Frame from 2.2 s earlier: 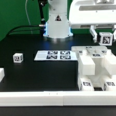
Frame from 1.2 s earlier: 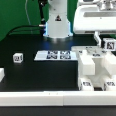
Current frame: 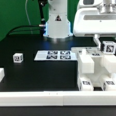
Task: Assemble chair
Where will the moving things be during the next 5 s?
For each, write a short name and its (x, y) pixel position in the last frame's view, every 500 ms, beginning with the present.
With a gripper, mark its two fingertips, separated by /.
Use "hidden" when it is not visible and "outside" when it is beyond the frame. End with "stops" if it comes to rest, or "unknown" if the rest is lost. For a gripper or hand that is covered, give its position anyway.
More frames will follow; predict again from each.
gripper: (103, 50)/(113, 50) (103, 50)/(113, 50) (97, 50)/outside (101, 45)/outside (98, 44)/outside (95, 45)/outside (96, 44)/outside (97, 44)/outside (103, 44)/(113, 44) (104, 43)/(113, 45) (105, 43)/(112, 45)

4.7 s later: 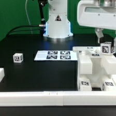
gripper: (104, 43)/(113, 45) (105, 43)/(112, 45) (99, 43)/outside (96, 45)/outside (97, 47)/outside (102, 47)/(112, 48) (101, 47)/(111, 49) (103, 47)/(108, 50) (99, 47)/(114, 51) (100, 49)/outside (96, 50)/outside

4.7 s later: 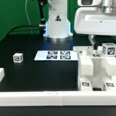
white tagged cube nut: (109, 50) (109, 49) (108, 49) (108, 50) (108, 49) (109, 49) (110, 50) (109, 50) (107, 50) (105, 50) (105, 50)
white partly assembled chair: (96, 70) (96, 70) (96, 69) (96, 70) (96, 69) (96, 69) (97, 70) (96, 70) (94, 70) (91, 70) (92, 70)
gripper: (97, 50)/outside (100, 50)/(114, 51) (101, 51)/(110, 52) (101, 51)/(105, 54) (101, 50)/(106, 54) (99, 50)/outside (95, 54)/outside (101, 51)/outside (94, 51)/outside (99, 52)/(110, 52) (100, 51)/(111, 52)

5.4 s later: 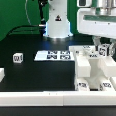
white tagged cube nut: (105, 50) (107, 50) (108, 50) (108, 50) (108, 50) (107, 50) (107, 50) (107, 50) (108, 50) stops
white partly assembled chair: (93, 70) (94, 70) (94, 70) (94, 70) (94, 70) (94, 70) (94, 70) (94, 70) (95, 69) stops
gripper: (101, 51)/(109, 53) (105, 52)/(108, 54) (104, 51)/(110, 56) (99, 49)/outside (97, 52)/outside (102, 53)/(114, 53) (101, 53)/(110, 54) (103, 52)/(109, 54) (107, 51)/(108, 54) (108, 51)/(107, 54) (108, 51)/(107, 55)

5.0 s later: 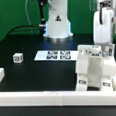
gripper: (108, 51)/(107, 55) (109, 50)/(107, 56) (105, 45)/(105, 50) (102, 44)/(103, 49) (85, 37)/(95, 39) (74, 39)/(91, 39) (54, 39)/(72, 39) (42, 43)/(61, 41) (30, 46)/(47, 43) (19, 48)/(37, 45) (20, 49)/(37, 46)

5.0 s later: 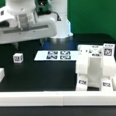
white tagged cube nut: (18, 58) (18, 58) (18, 58) (18, 58) (18, 58) (22, 56) (27, 55) (30, 54) (30, 57) (33, 59) (35, 61)
gripper: (20, 49)/(37, 46) (14, 49)/(31, 48) (8, 51)/(24, 51) (7, 54)/(23, 54) (11, 56)/(26, 57) (15, 56)/(21, 57) (20, 51)/(27, 51) (26, 55)/(33, 56) (27, 57)/(34, 58) (31, 58)/(37, 59) (27, 58)/(42, 60)

